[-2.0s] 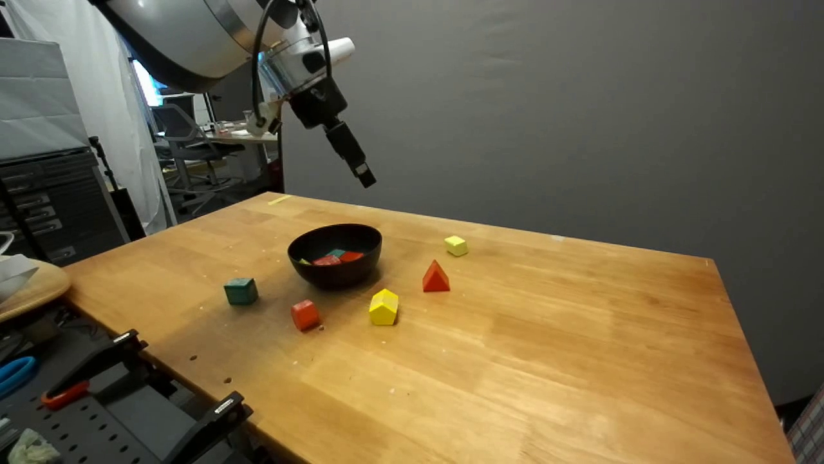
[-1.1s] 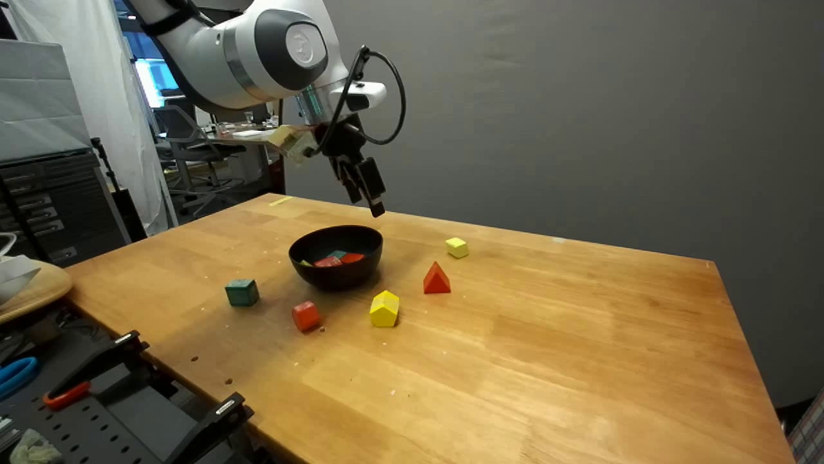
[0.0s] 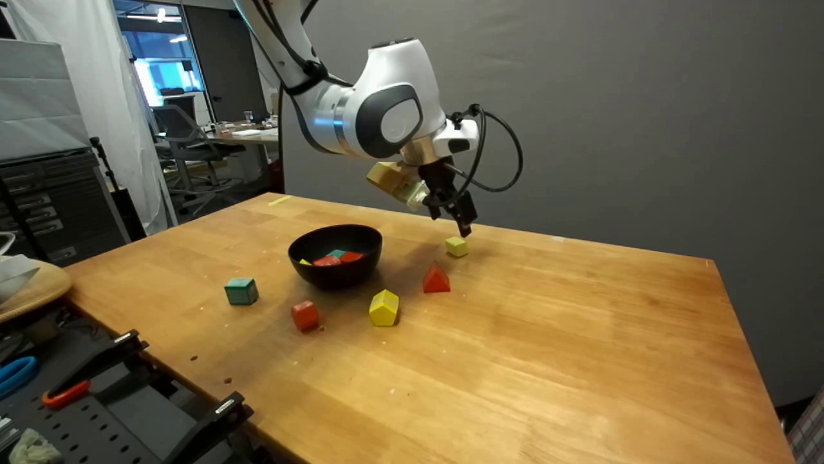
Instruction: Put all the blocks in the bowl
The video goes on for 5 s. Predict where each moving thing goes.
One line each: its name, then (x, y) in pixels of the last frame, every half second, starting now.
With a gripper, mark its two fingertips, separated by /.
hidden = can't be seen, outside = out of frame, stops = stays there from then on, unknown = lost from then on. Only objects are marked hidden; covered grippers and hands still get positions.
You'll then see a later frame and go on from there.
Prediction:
small yellow cube: (456, 246) (456, 246) (434, 229) (389, 229) (337, 246) (317, 256) stops
red triangular block: (435, 278) (435, 278) (435, 278) (435, 278) (435, 278) (435, 278) (435, 278) (435, 278) (435, 278) (421, 253) (397, 211)
gripper: (465, 235)/(437, 219) (467, 252)/(446, 240) (451, 247)/(440, 240) (370, 214)/(360, 207) (315, 225)/(307, 214) (353, 227)/(341, 207) (364, 245)/(360, 223) (397, 265)/(394, 239) (439, 277)/(433, 252) (442, 284)/(440, 271) (418, 235)/(414, 224)

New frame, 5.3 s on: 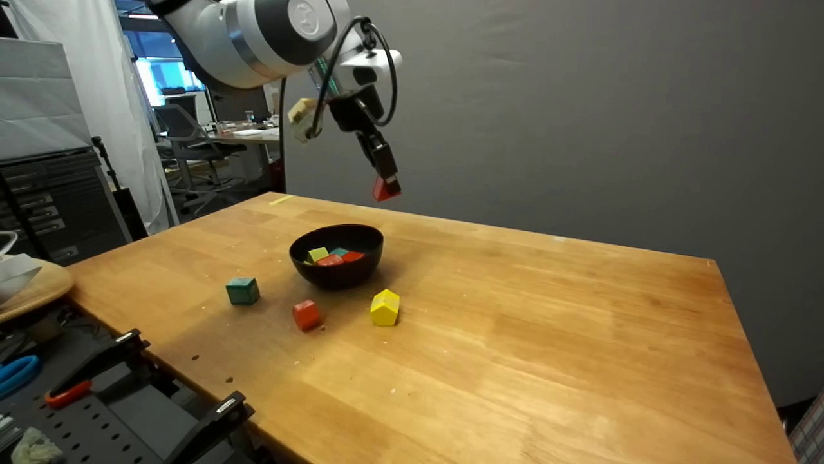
red triangular block: (384, 188) (318, 201) (321, 251) stops
dark green block: (241, 291) (241, 291) (241, 291) (241, 291) (241, 291) (241, 292) (241, 293) (249, 285) (291, 235) (330, 237) (354, 242)
gripper: (396, 194)/(389, 185) (326, 204)/(320, 196) (323, 227)/(314, 212) (267, 217)/(261, 196) (242, 244)/(241, 221) (238, 283)/(242, 257) (241, 309)/(244, 289) (244, 305)/(246, 295) (293, 248)/(290, 241) (342, 215)/(336, 209) (359, 225)/(341, 212)

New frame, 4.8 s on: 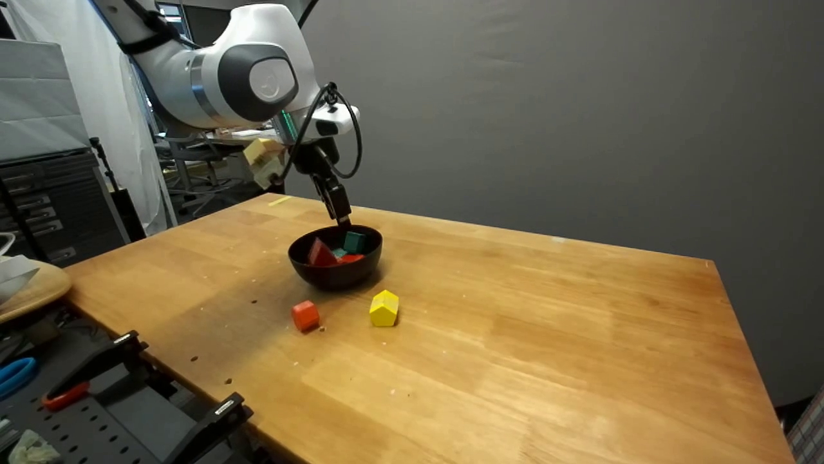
red cube: (305, 314) (305, 314) (305, 314) (305, 314) (305, 314) (305, 314) (311, 303) (333, 258) (353, 202) (362, 221) (367, 244)
gripper: (346, 229)/(336, 217) (362, 195)/(332, 187) (353, 204)/(321, 196) (335, 255)/(305, 244) (308, 301)/(279, 276) (315, 323)/(291, 299) (320, 321)/(306, 309) (353, 261)/(334, 258) (374, 201)/(356, 200) (351, 218)/(323, 214) (402, 221)/(365, 220)

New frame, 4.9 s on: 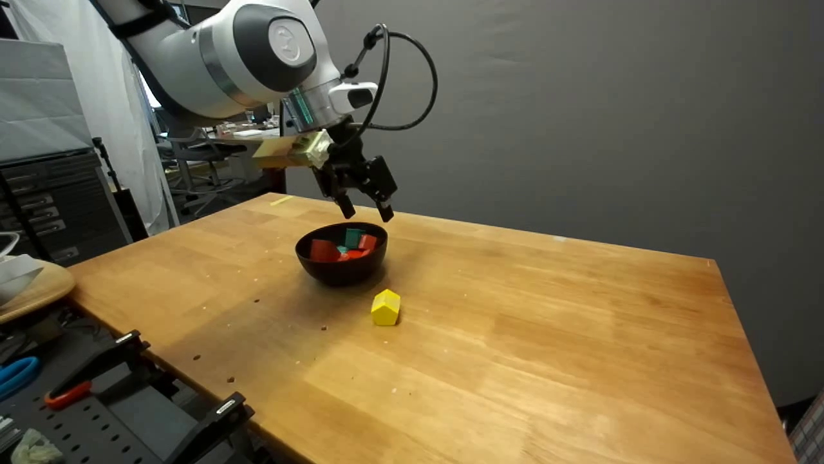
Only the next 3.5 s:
yellow pentagonal block: (384, 308) (384, 308) (384, 308) (384, 308) (391, 300) (393, 279) (373, 243) (354, 207)
gripper: (387, 218)/(351, 217) (416, 230)/(377, 228) (382, 288)/(338, 281) (395, 307)/(356, 300) (396, 309)/(377, 305) (409, 273)/(392, 272) (412, 223)/(395, 225) (359, 205)/(343, 206)

